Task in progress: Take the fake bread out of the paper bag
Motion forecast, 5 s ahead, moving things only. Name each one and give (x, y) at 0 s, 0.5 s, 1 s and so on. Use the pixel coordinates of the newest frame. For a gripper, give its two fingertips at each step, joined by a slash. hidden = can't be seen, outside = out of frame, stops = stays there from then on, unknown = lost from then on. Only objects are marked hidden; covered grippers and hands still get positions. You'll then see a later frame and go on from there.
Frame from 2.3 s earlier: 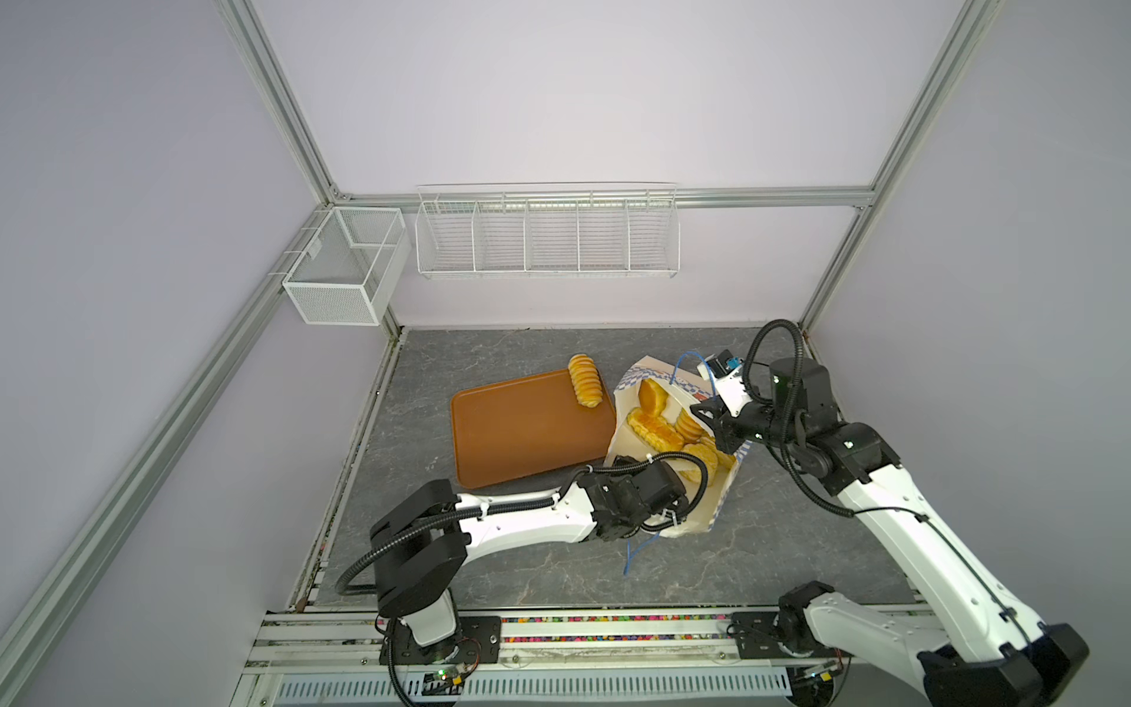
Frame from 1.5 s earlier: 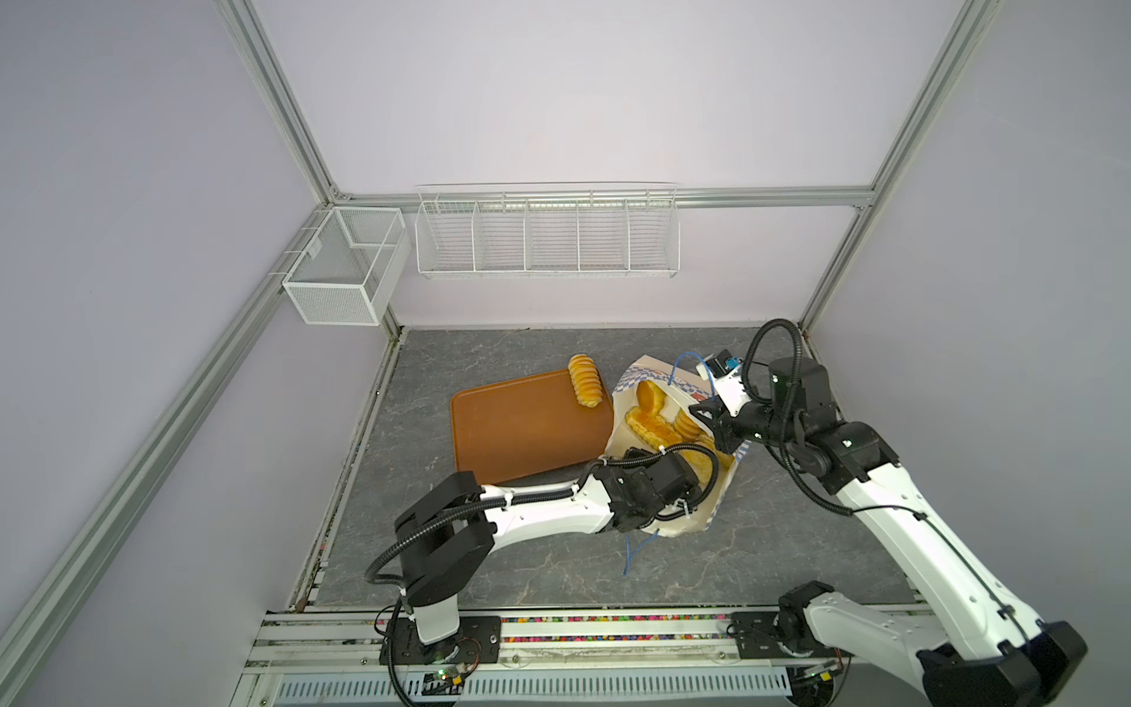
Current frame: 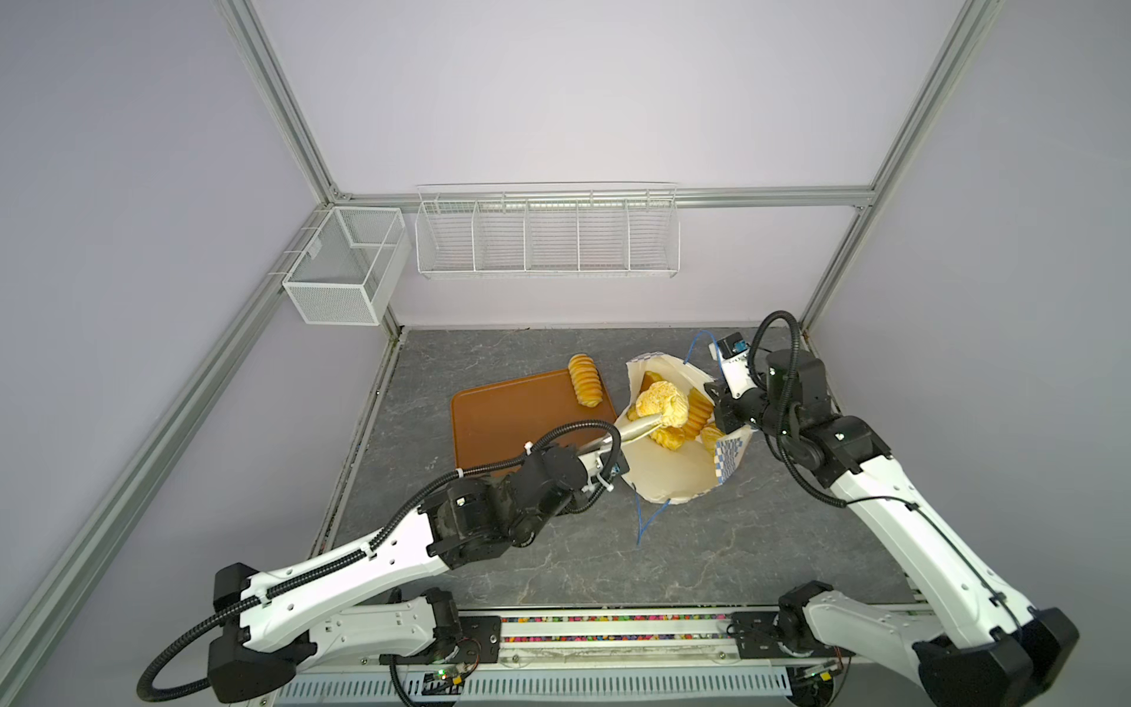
white-tipped tongs: (613, 440) (554, 407) (541, 392) (545, 396) (542, 401) (539, 410) (532, 421) (523, 431) (520, 411) (571, 434) (625, 437)
round knobbly bun: (663, 405) (589, 352) (562, 341) (559, 357) (554, 364) (553, 371) (548, 377) stops
robot's left gripper: (573, 446)/(578, 459) (531, 417)/(542, 424) (546, 412)/(553, 410) (556, 411)/(559, 406) (553, 415)/(555, 410) (549, 427)/(552, 421) (539, 445)/(546, 436) (530, 447)/(537, 440) (521, 426)/(529, 424) (570, 444)/(579, 451) (609, 461)/(619, 469)

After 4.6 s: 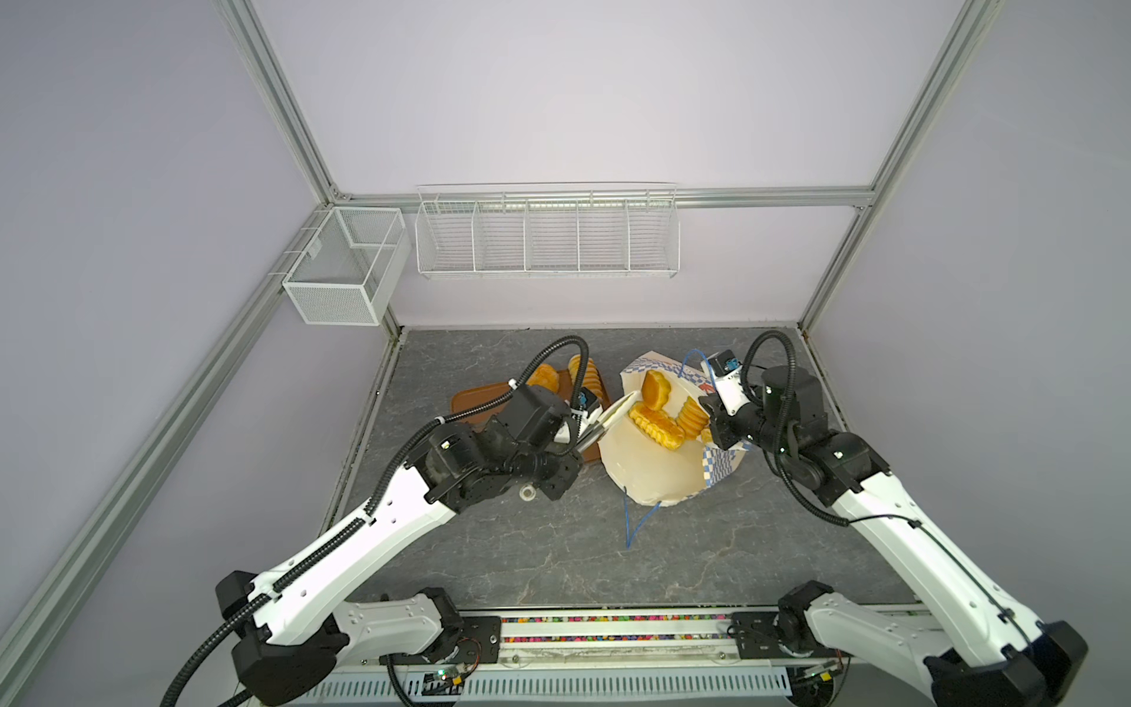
white-tipped tongs: (581, 444) (636, 435) (657, 426) (657, 433) (659, 431) (658, 434) (660, 437) (666, 428) (660, 432) (642, 443) (605, 437)
small striped roll: (656, 389) (661, 385) hidden (654, 385) (654, 385) (654, 385) (654, 385) (655, 385) (658, 388) (663, 397) (634, 379)
robot's left gripper: (571, 452)/(580, 460) (627, 449)/(638, 456) (643, 445)/(659, 449) (638, 449)/(657, 452) (637, 439)/(655, 442) (638, 446)/(655, 451) (639, 445)/(656, 450) (640, 435)/(657, 441) (636, 442)/(646, 445) (636, 450)/(647, 454) (608, 455)/(618, 462)

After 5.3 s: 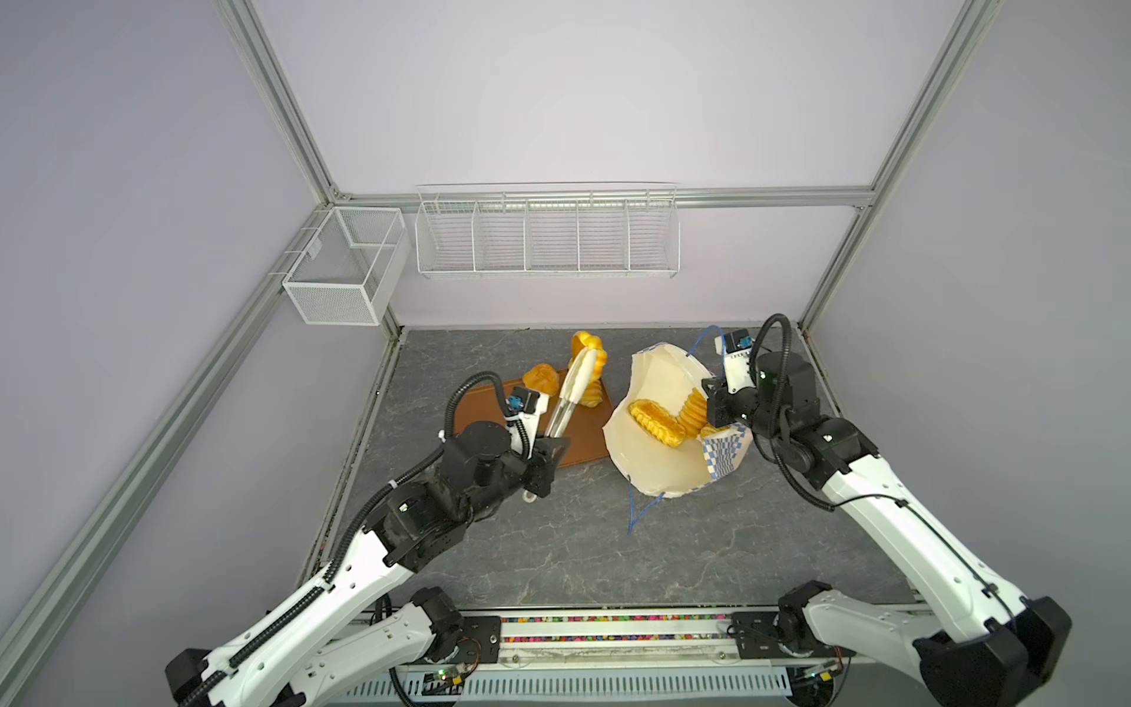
white-tipped tongs: (560, 421) (515, 423) (510, 409) (505, 405) (502, 406) (497, 407) (508, 412) (516, 409) (506, 419) (497, 430) (491, 435)
small striped roll: (588, 352) (524, 386) (519, 381) (516, 376) (513, 376) (508, 377) (518, 386) (527, 381) (518, 388) (509, 394) (506, 399)
robot's left gripper: (558, 437)/(568, 441) (519, 447)/(526, 443) (519, 417)/(523, 411) (515, 421)/(518, 415) (513, 417)/(516, 410) (506, 421)/(509, 414) (522, 426)/(526, 420) (527, 421)/(530, 415) (514, 432)/(519, 425) (504, 444)/(510, 436) (497, 452)/(505, 443)

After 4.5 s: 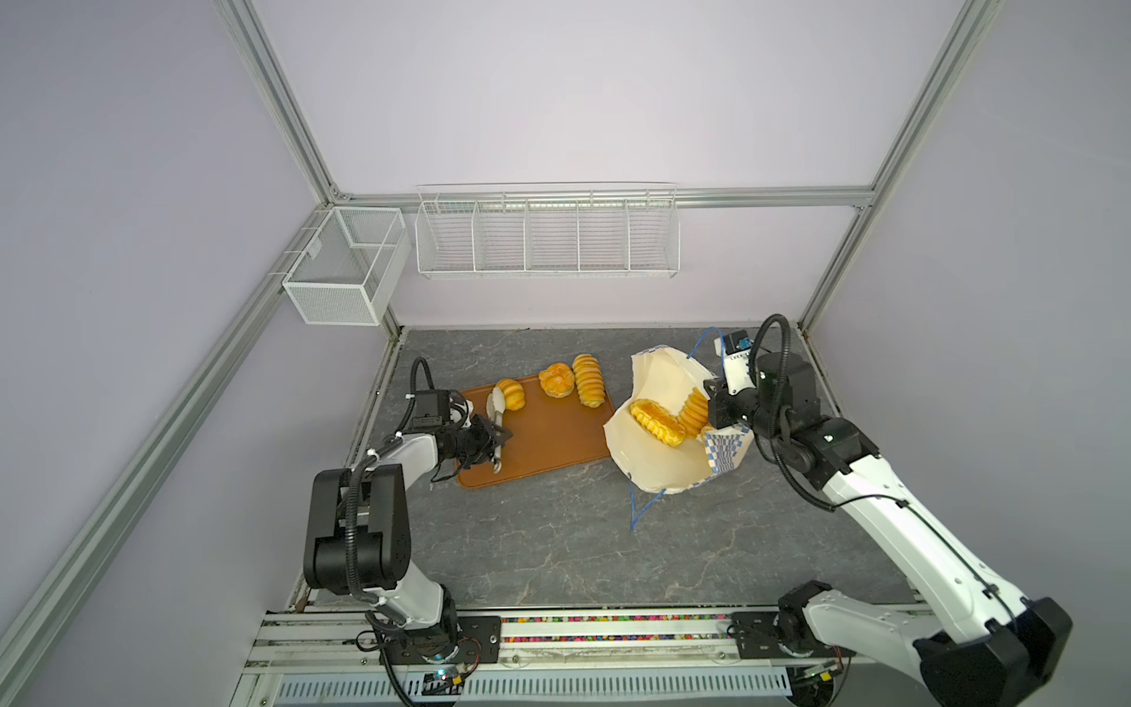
checkered paper bag: (679, 421) (677, 427) (674, 431) (676, 432) (679, 433) (683, 436) stops
white-tipped tongs: (497, 430) (491, 435) (480, 428) (536, 444) (609, 466) (640, 469) (643, 462) (645, 466) (660, 470) stops
robot's left gripper: (504, 444)/(510, 436) (497, 452)/(505, 443) (487, 448)/(494, 442) (553, 441)/(563, 442) (621, 499)/(631, 503) (654, 483)/(664, 486) (645, 482)/(655, 482) (641, 478)/(653, 479) (669, 487)/(682, 486) (671, 485)/(685, 479) (666, 482)/(681, 473)
robot's right gripper: (706, 383)/(707, 383) (702, 392)/(703, 391) (702, 400)/(703, 400) (703, 407)/(704, 406) (705, 404)/(707, 403) (700, 406)/(702, 406) (700, 408)/(701, 408) (689, 410)/(691, 409) stops

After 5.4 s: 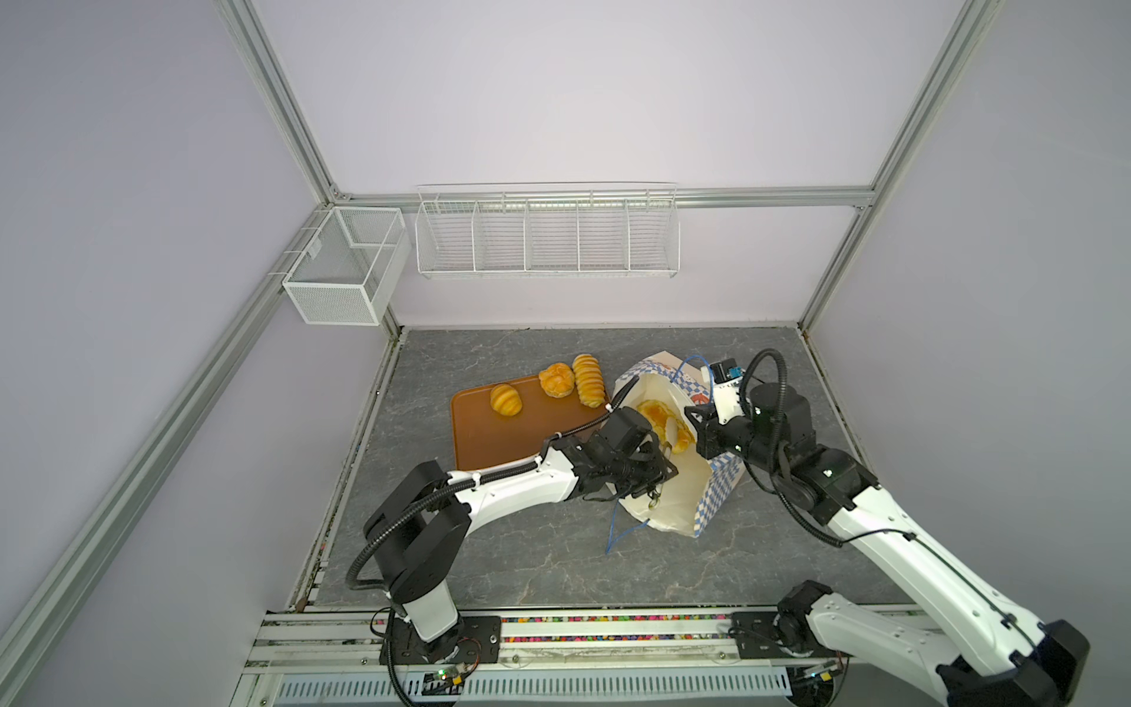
checkered paper bag: (679, 442) (675, 444) (674, 439) (672, 434) (674, 426) (679, 414) (685, 402) stops
white-tipped tongs: (659, 465) (663, 467) (657, 462) (652, 457) (634, 453) (597, 449) (561, 446) (519, 438) (477, 430) (478, 431) (492, 430)
long ridged loaf: (656, 424) (657, 424) (656, 415) (655, 407) (644, 395) (620, 378) (595, 362) hidden hidden hidden (477, 405)
ridged golden pastry: (684, 433) (682, 433) (682, 426) (682, 418) (687, 413) (698, 411) stops
robot's left gripper: (661, 482)/(676, 473) (665, 488)/(679, 478) (668, 480)/(678, 472) (663, 474)/(671, 468) (646, 474)/(655, 470) (626, 478)/(637, 478) (575, 472)/(586, 476) (466, 457)/(479, 455) (465, 455)/(477, 455) (460, 459)/(471, 460) (471, 461)/(485, 464)
robot's right gripper: (685, 410)/(687, 409) (680, 413)/(681, 412) (677, 412)/(678, 412) (677, 404)/(678, 404) (694, 384)/(695, 384) (718, 375)/(720, 375) (726, 372)/(727, 371) (726, 375)/(728, 375) (725, 379)/(726, 378) stops

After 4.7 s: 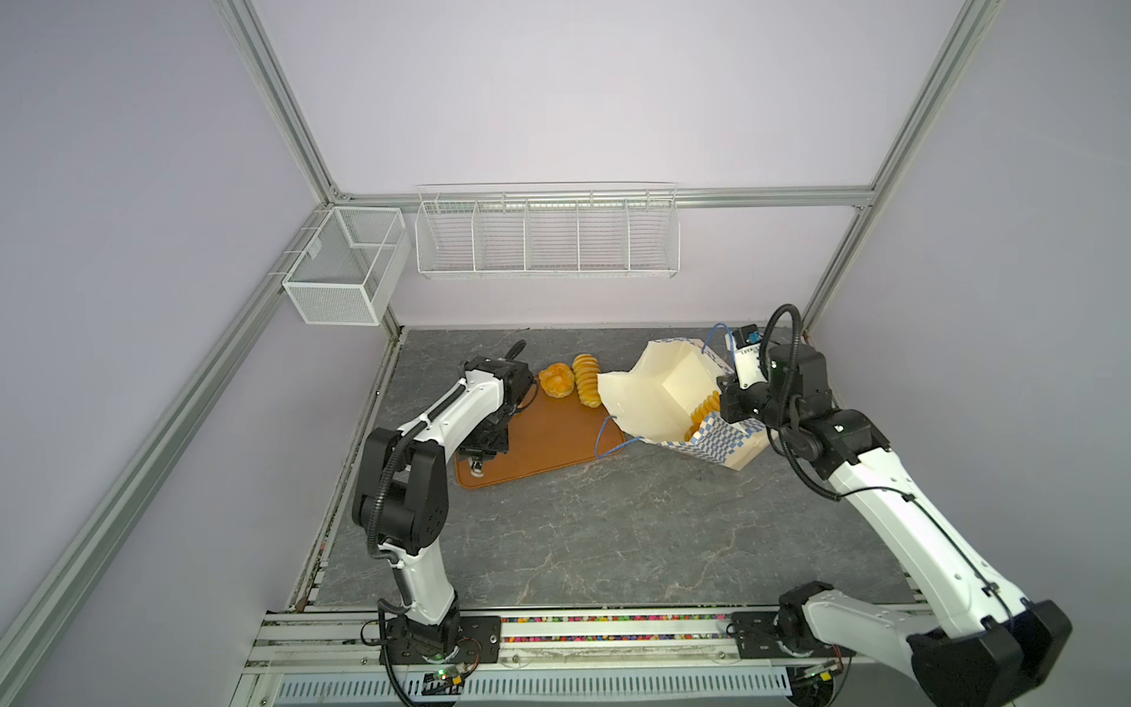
checkered paper bag: (687, 403) (687, 403) (687, 403) (687, 403) (687, 403) (681, 413) (673, 427) (680, 432) stops
white-tipped tongs: (479, 431) (500, 430) (498, 416) (481, 406) (474, 404) (503, 404) (556, 417) (605, 457) (629, 468) (650, 478) (656, 477)
robot's left gripper: (462, 460)/(473, 461) (482, 458)/(497, 461) (499, 445)/(510, 446) (485, 428)/(495, 425) (480, 429)/(489, 426) (482, 410)/(491, 408) (560, 433)/(570, 437) (606, 480)/(616, 486) (641, 486)/(650, 491) (642, 498)/(653, 502) (645, 493)/(662, 499)
robot's right gripper: (719, 380)/(720, 380) (718, 380)/(720, 380) (718, 380)/(720, 380) (718, 382)/(720, 381) (718, 382)/(720, 381) (712, 388)/(714, 387) (698, 396)/(700, 395) (710, 384)/(711, 384) (707, 385)/(709, 384) (709, 403)/(710, 402) (705, 400)/(706, 399)

